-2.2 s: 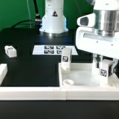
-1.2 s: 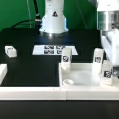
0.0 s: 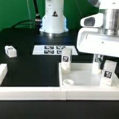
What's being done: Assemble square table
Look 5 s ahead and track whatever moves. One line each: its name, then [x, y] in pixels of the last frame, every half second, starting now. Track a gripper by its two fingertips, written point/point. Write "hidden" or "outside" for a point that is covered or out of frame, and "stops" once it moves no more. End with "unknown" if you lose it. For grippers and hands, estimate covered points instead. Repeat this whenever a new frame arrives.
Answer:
gripper: [103, 69]/[118, 71] [105, 68]/[113, 71] [109, 68]/[112, 72] [106, 66]/outside [101, 67]/outside [101, 70]/outside [105, 69]/[116, 71] [107, 69]/[113, 73] [109, 69]/[111, 74] [107, 68]/outside [102, 70]/outside

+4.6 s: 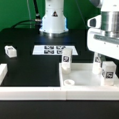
white table leg with marker tags: [109, 74] [109, 74] [110, 74] [109, 74] [108, 74] [108, 74] [107, 74] [106, 74] stops
gripper: [105, 68]/outside [101, 70]/outside [99, 72]/outside [104, 72]/[114, 73] [104, 70]/[110, 74] [106, 69]/[108, 73] [106, 70]/[104, 73] [106, 69]/[104, 74] [89, 57]/[87, 60] [90, 58]/[88, 62] [55, 43]/[59, 42]

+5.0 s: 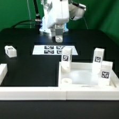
gripper: [55, 43]/[59, 42] [51, 42]/[61, 41] [28, 44]/[43, 44] [19, 46]/[38, 47] [20, 50]/[38, 49] [18, 52]/[36, 50] [13, 52]/[29, 49] [13, 53]/[30, 49] [6, 50]/[22, 46] [4, 52]/[20, 48] [2, 52]/[17, 49]

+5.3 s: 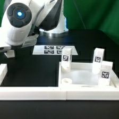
white table leg with marker tags: [9, 52] [9, 52] [29, 36] [30, 37] [53, 31] [57, 34] [83, 38] [79, 36] [66, 41] [67, 50] [67, 59]
gripper: [6, 51]/[13, 50] [6, 51]/[13, 50] [27, 34]/[34, 33] [28, 34]/[35, 33] [52, 25]/[61, 25] [52, 27]/[62, 27] [81, 27]/[91, 27] [73, 27]/[84, 27] [54, 29]/[65, 29] [59, 41]/[69, 41] [62, 53]/[72, 53]

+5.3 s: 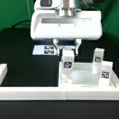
white table leg with marker tags: [106, 74] [106, 74] [106, 74] [106, 74] [106, 74] [106, 74] [106, 74] [105, 73] [102, 72] stops
white table leg with marker tags: [68, 64] [61, 56] [63, 65] [68, 67] [70, 67] [71, 67] [70, 65] [67, 67] [65, 71] [64, 72] [64, 72]
white square tabletop: [85, 75] [85, 75] [85, 75] [85, 75] [85, 75] [85, 75] [85, 75] [85, 75] [81, 75] stops
white table leg with marker tags: [66, 59] [66, 59] [66, 59] [66, 59] [66, 59] [66, 59] [66, 59] [66, 58] [61, 59] [60, 59] [60, 59]
white table leg with marker tags: [98, 60] [98, 60] [98, 60] [98, 60] [98, 60] [98, 60] [98, 60] [98, 60] [92, 59] [91, 59] [91, 59]
gripper: [62, 55]/[72, 55] [54, 47]/[65, 47] [58, 56]/[68, 56] [63, 59]/[73, 59] [64, 59]/[74, 59] [67, 58]/[77, 58] [64, 55]/[74, 55] [62, 59]/[72, 59] [60, 63]/[70, 64] [56, 64]/[74, 65] [54, 64]/[76, 65]

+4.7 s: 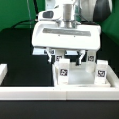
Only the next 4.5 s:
gripper: [54, 64]/[75, 65] [56, 65]/[77, 66] [62, 64]/[83, 62] [54, 67]/[76, 65] [57, 66]/[69, 66] [59, 66]/[68, 66] [65, 65]/[70, 68] [66, 65]/[73, 70] [60, 66]/[79, 69] [55, 67]/[77, 67]

